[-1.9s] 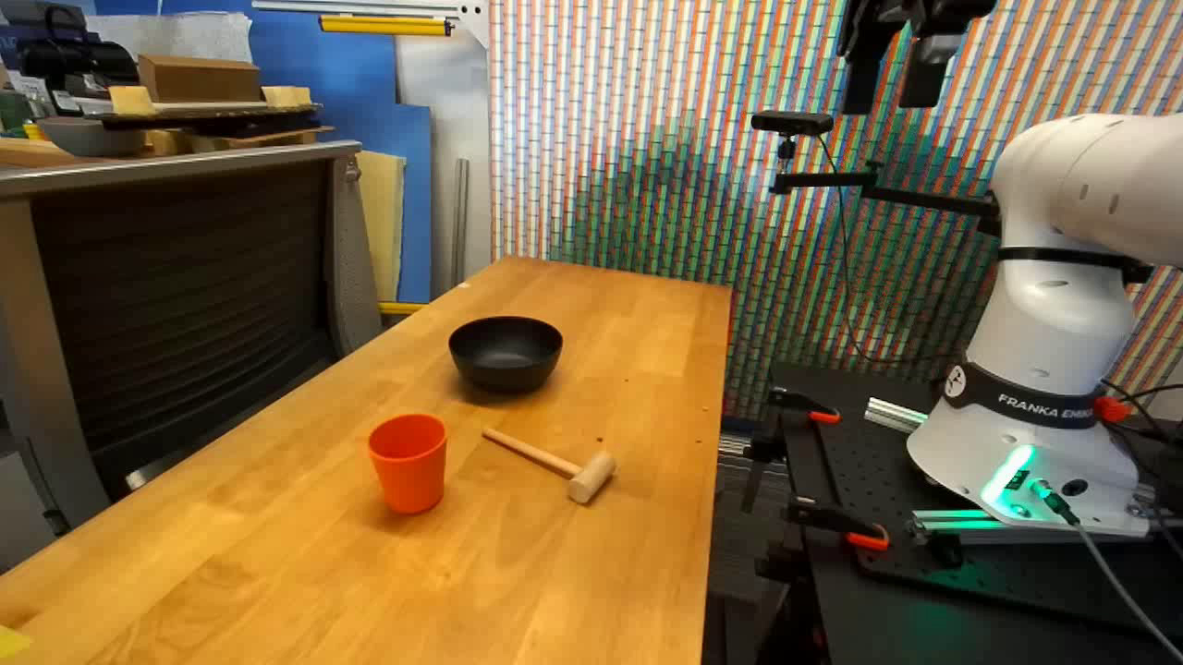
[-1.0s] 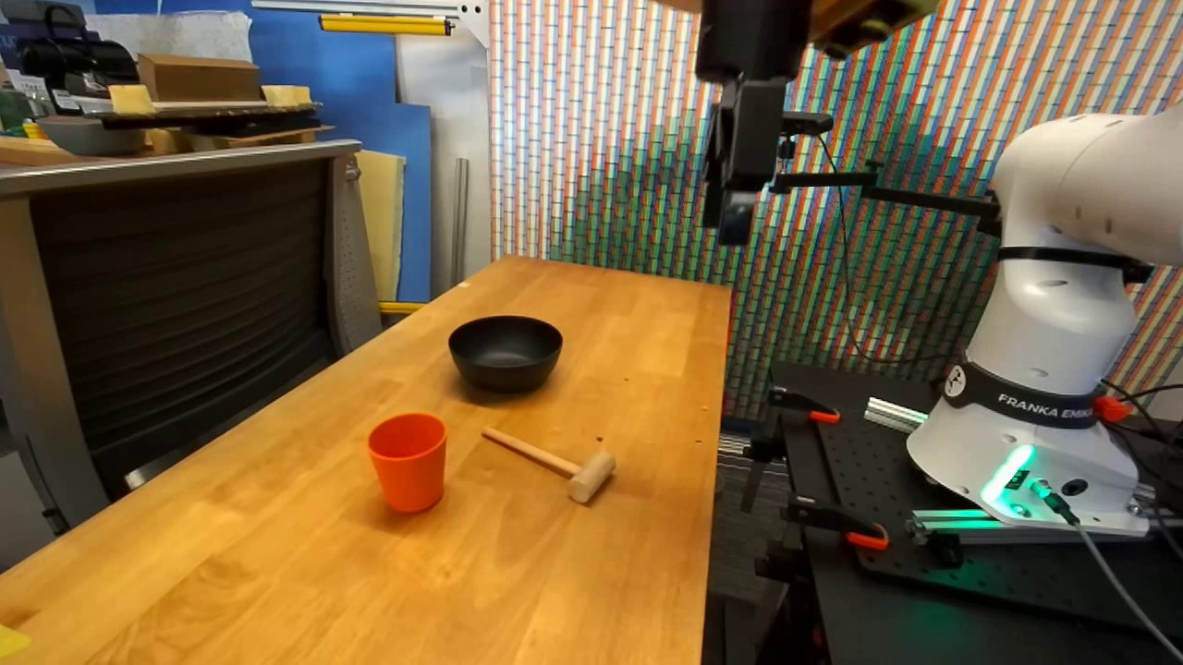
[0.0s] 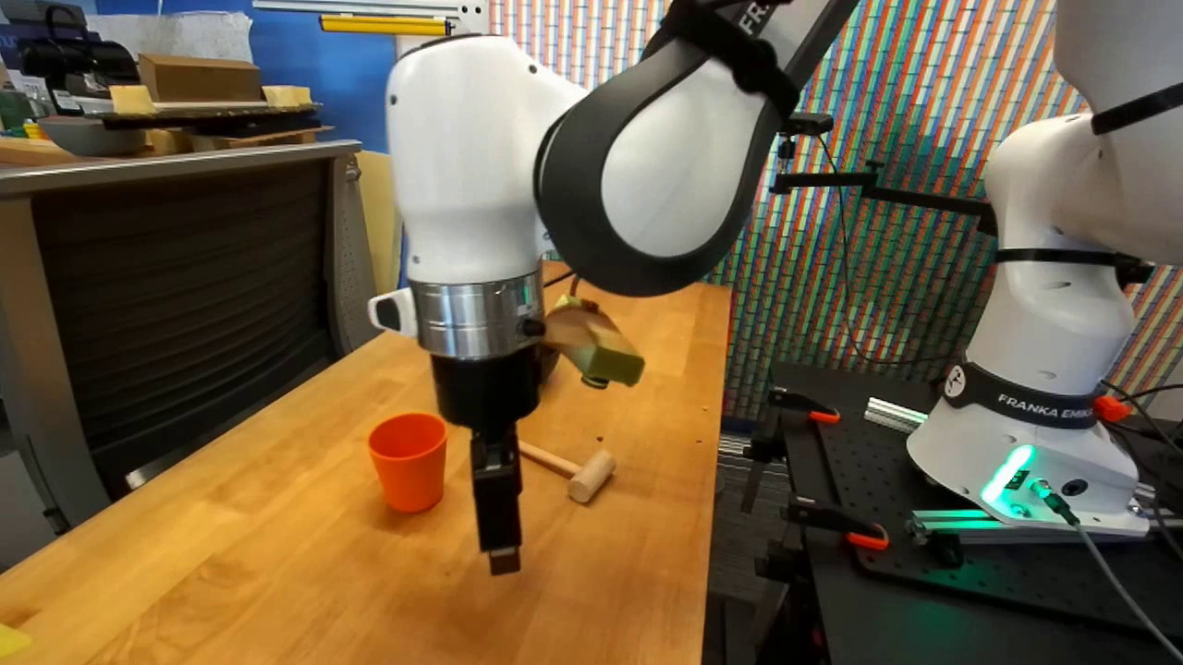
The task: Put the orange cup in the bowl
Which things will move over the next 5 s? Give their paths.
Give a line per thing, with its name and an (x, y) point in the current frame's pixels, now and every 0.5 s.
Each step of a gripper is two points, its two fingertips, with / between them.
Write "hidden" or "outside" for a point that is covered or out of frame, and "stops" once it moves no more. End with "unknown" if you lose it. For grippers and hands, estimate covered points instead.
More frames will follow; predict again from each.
orange cup: (408, 462) (408, 462) (408, 462) (408, 462) (408, 462) (410, 461) (431, 455) (445, 460) (441, 465) (438, 467) (422, 482)
gripper: (502, 494)/(508, 565) (324, 536)/(315, 650) (284, 371)/(251, 454) (385, 338)/(348, 403) (437, 365)/(395, 425) (465, 355)/(422, 404) (510, 400)/(465, 447) (505, 450)/(478, 481) (492, 469)/(491, 471) (486, 458)/(485, 460) (477, 464)/(476, 466)

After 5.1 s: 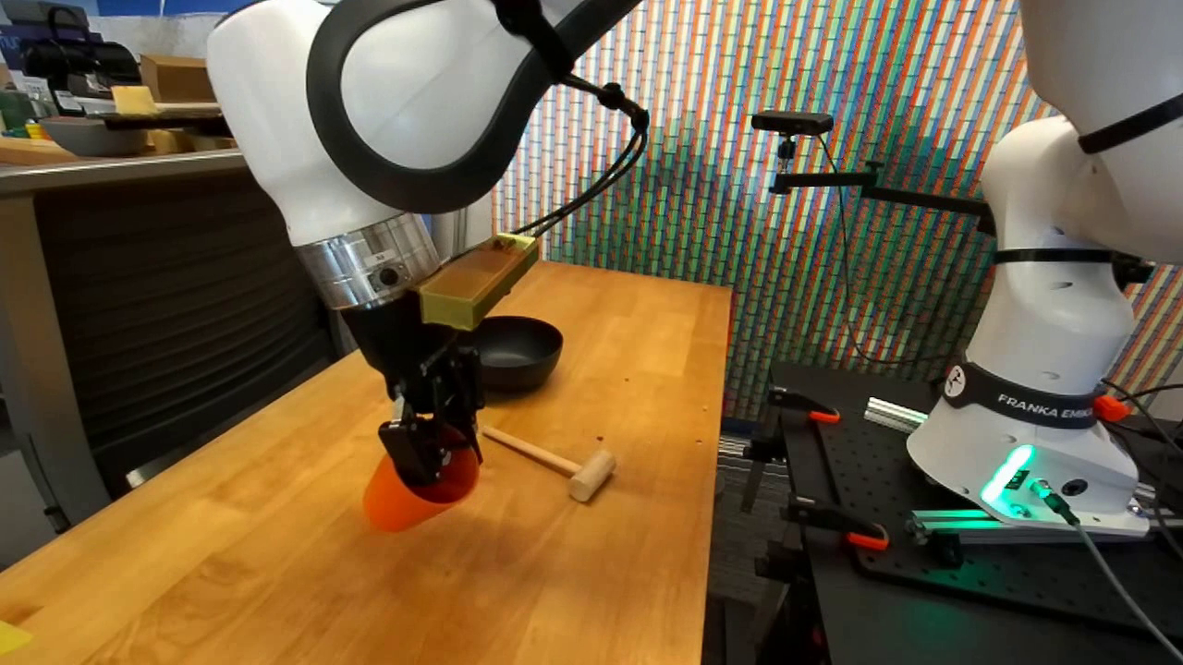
orange cup: (420, 484) (392, 358) (424, 250) (464, 212) (485, 231) (501, 272) (516, 321) (519, 353) stops
gripper: (474, 462)/(472, 464) (456, 381)/(455, 383) (454, 238)/(452, 239) (520, 204)/(516, 204) (513, 245)/(510, 245) (523, 280)/(520, 280) (539, 326)/(536, 325) (549, 368)/(537, 366) (561, 367)/(509, 369) (576, 346)/(517, 366) (581, 301)/(535, 337)

